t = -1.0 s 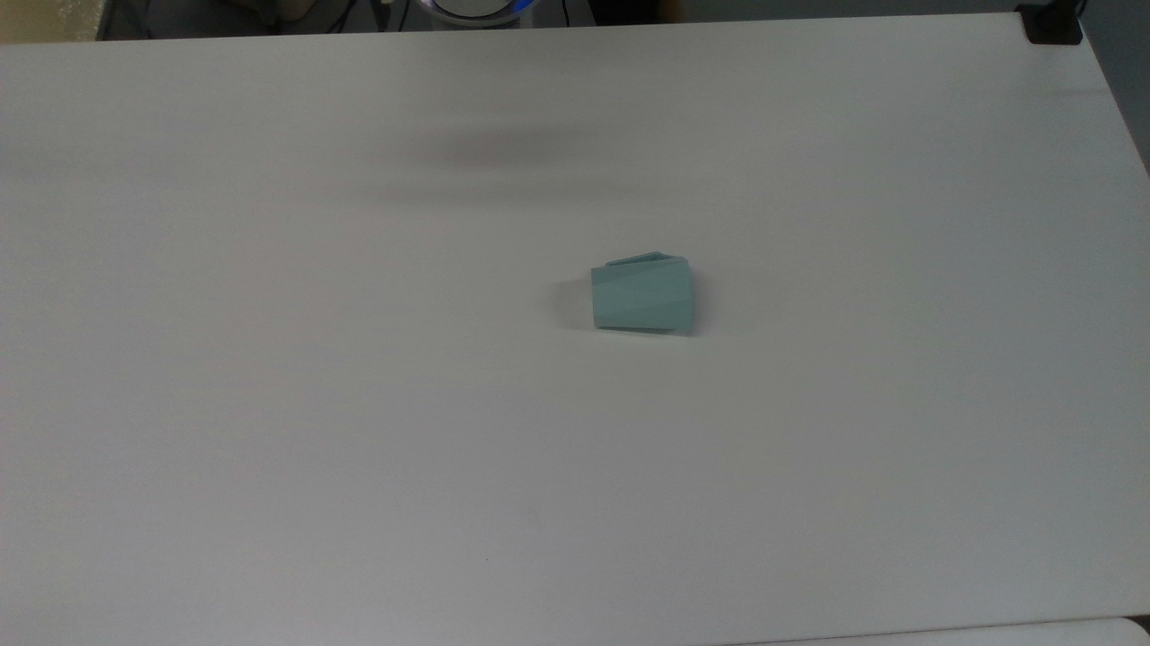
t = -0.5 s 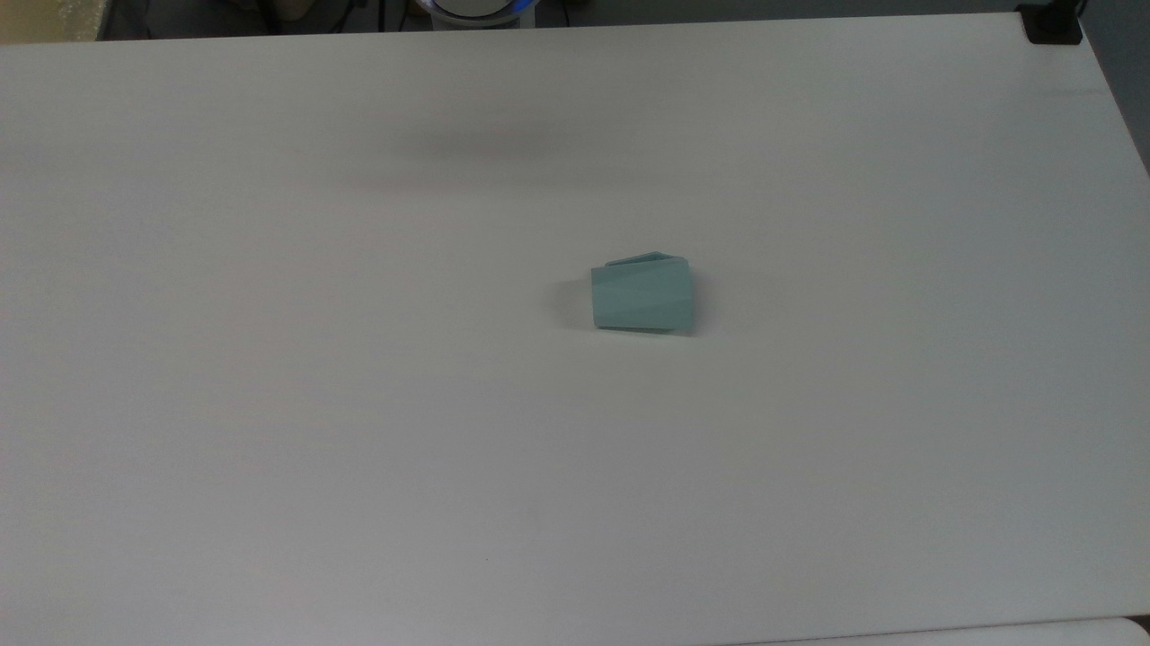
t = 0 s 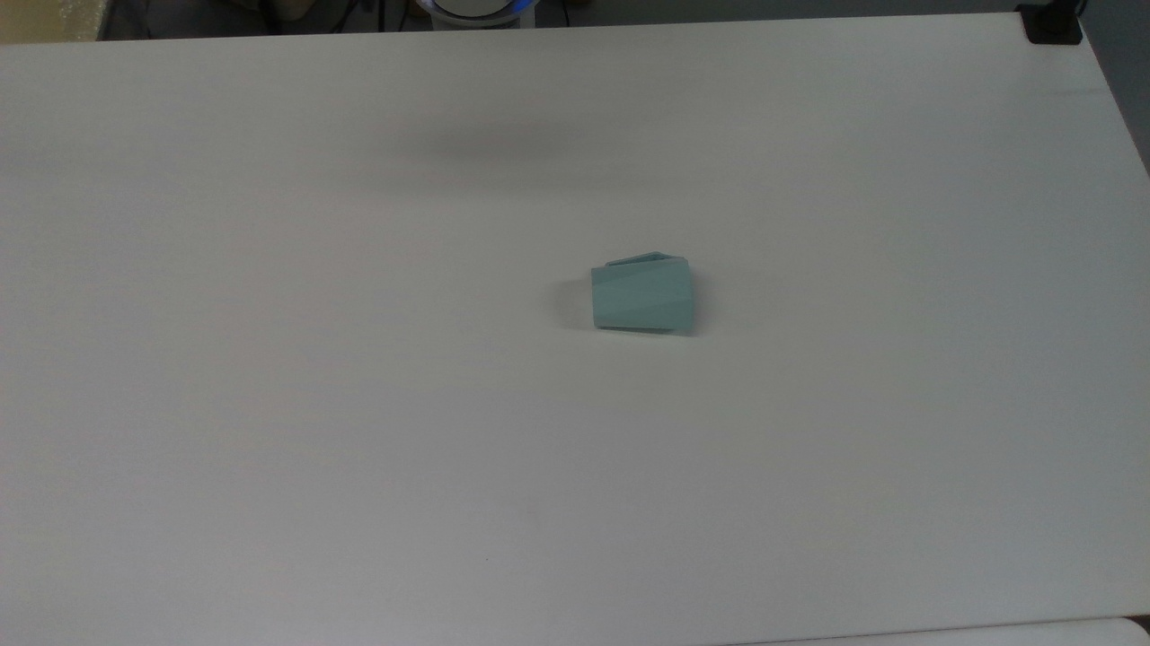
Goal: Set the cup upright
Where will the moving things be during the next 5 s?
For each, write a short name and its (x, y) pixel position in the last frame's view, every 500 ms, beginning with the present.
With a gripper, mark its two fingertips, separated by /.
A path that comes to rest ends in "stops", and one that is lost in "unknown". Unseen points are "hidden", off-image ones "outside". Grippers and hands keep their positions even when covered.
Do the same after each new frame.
black two-finger gripper: outside (428, 72)/(539, 102) (566, 147)/(655, 188) (644, 175)/(712, 214) (671, 219)/(734, 248) (686, 239)/(740, 267) (679, 259)/(723, 288) (660, 272)/(697, 303) (637, 269)/(672, 304) (627, 274)/(659, 305) (629, 289)/(645, 302)

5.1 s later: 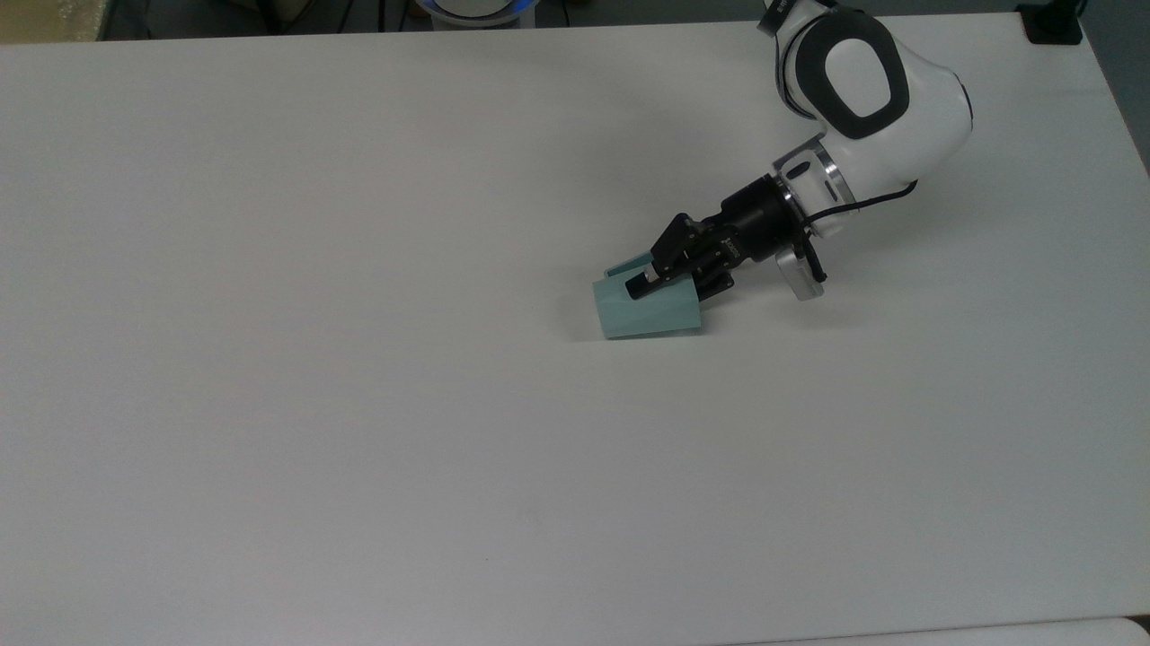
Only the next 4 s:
teal faceted cup: (649, 298) (649, 301) (639, 300) (611, 263) (490, 203) (426, 199) (417, 226) stops
black two-finger gripper: (631, 293)/(641, 301) (627, 293)/(636, 300) (608, 290)/(617, 297) (570, 256)/(579, 263) (447, 208)/(460, 212) (426, 201)/(422, 208) (425, 222)/(415, 234) (428, 218)/(412, 235) (428, 214)/(410, 230)

